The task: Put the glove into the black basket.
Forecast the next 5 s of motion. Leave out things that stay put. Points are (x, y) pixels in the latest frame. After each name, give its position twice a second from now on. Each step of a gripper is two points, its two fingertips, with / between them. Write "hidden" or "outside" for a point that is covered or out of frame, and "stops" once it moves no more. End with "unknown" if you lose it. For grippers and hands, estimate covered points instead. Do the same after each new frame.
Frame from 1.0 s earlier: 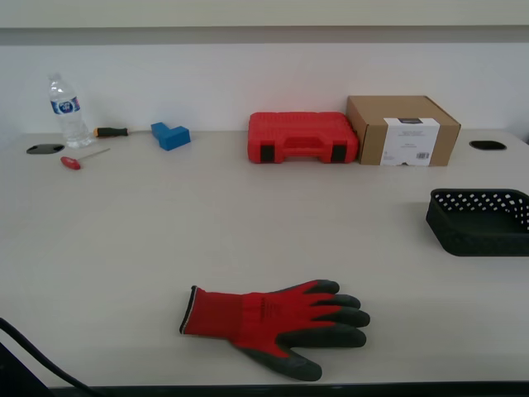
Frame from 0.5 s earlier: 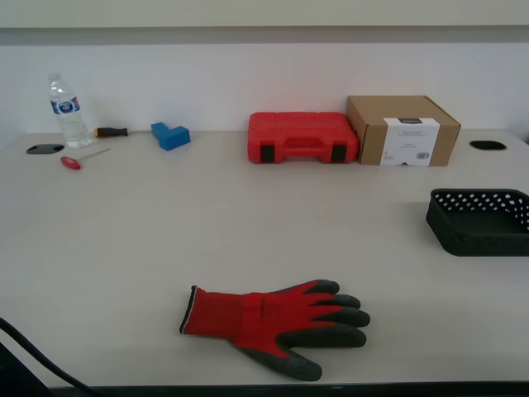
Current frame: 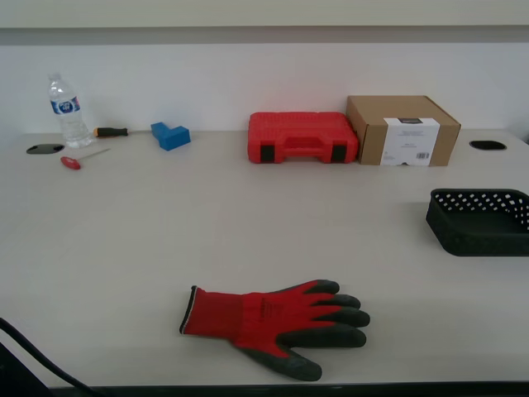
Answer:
red and black work glove: (278, 323) (278, 323) (278, 323) (278, 323) (278, 323) (278, 323) (278, 327) (276, 316) (273, 294) (328, 223) (427, 167)
robot's right gripper: outside outside (414, 93)/(414, 93) (347, 195)/(347, 195) (320, 251)/(320, 251) (313, 290)/(316, 289) (307, 314)/(310, 312) (314, 318)/(320, 305) (307, 293)/(307, 292) (318, 189)/(319, 188) (443, 147)/(444, 147)

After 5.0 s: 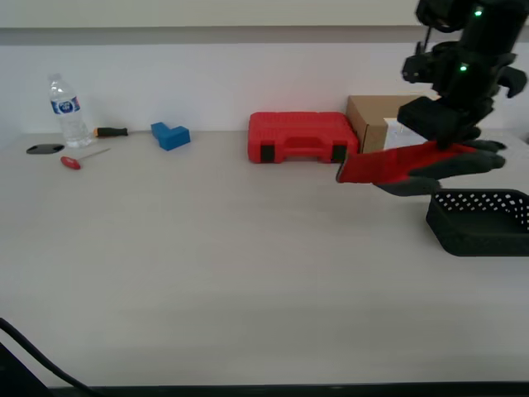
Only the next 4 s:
red and black work glove: (422, 166) (504, 182) (481, 210) (470, 207) stops
black perforated basket: (489, 222) (489, 222) (486, 222) (476, 218) stops
robot's right gripper: (437, 147)/(437, 147) outside (505, 209)/(505, 209) (483, 204)/(493, 203) (469, 117)/(480, 117) (474, 96)/(485, 96) stops

